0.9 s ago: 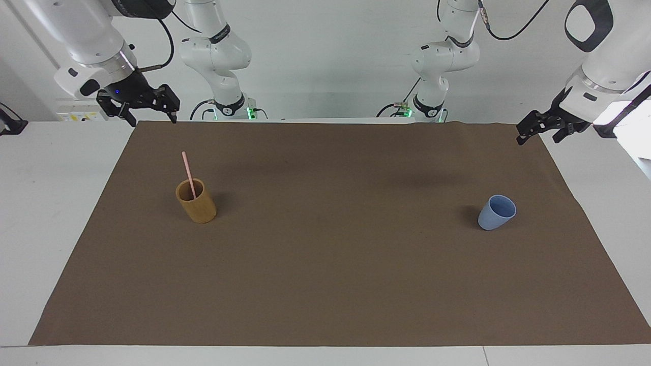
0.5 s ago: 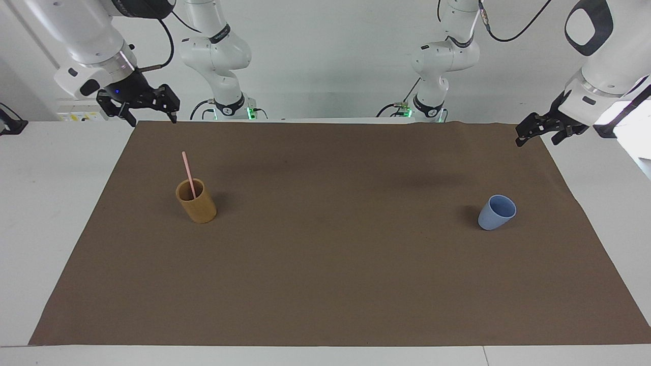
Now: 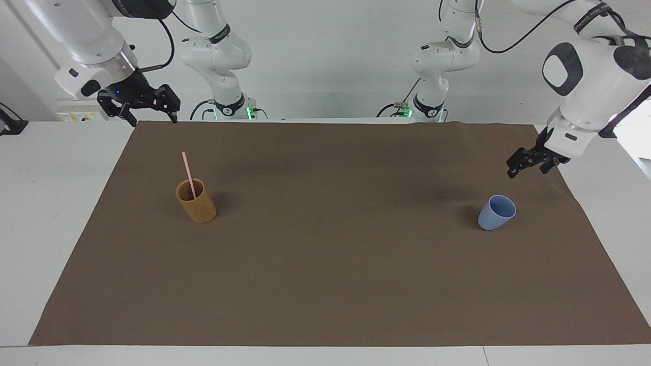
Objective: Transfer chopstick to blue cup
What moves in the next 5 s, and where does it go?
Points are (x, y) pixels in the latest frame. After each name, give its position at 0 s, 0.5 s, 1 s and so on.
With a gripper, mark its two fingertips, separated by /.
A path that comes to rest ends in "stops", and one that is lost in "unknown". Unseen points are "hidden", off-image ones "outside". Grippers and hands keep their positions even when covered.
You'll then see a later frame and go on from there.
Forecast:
pink chopstick: (191, 184) (191, 184) (191, 184) (191, 184) (191, 184) (189, 184) (181, 166) (214, 149) (314, 139) (365, 152) (364, 158)
blue cup: (496, 212) (496, 212) (496, 212) (434, 214) (365, 196) (361, 196) (363, 199) stops
robot's left gripper: (512, 175)/(543, 171) (504, 203)/(530, 197) (506, 205)/(515, 203) (458, 210)/(460, 210) (372, 186)/(373, 186) (371, 187)/(372, 187) (370, 190)/(374, 188) (417, 170)/(438, 156) (501, 154)/(531, 147) (511, 147)/(544, 145) (513, 146)/(546, 144)
robot's right gripper: (137, 124)/(174, 120) (148, 132)/(184, 127) (161, 154)/(194, 149) (173, 171)/(202, 167) (180, 170)/(193, 168) (185, 169)/(188, 168) (169, 149)/(172, 149) (201, 110)/(204, 109) (314, 107)/(316, 107) (371, 125)/(373, 126) (368, 134)/(370, 135)

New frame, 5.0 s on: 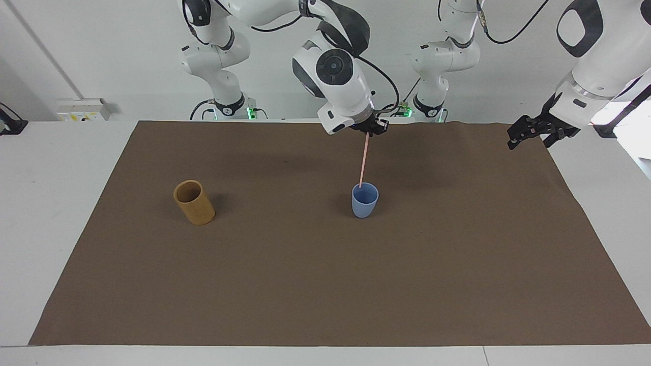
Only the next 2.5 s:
pink chopstick: (364, 158) (366, 164) (364, 185) stops
robot's right gripper: (368, 134)/(371, 134) (370, 139)/(372, 140) (362, 139)/(380, 142) (264, 167)/(297, 169) (166, 139)/(204, 142) (110, 112)/(150, 114)

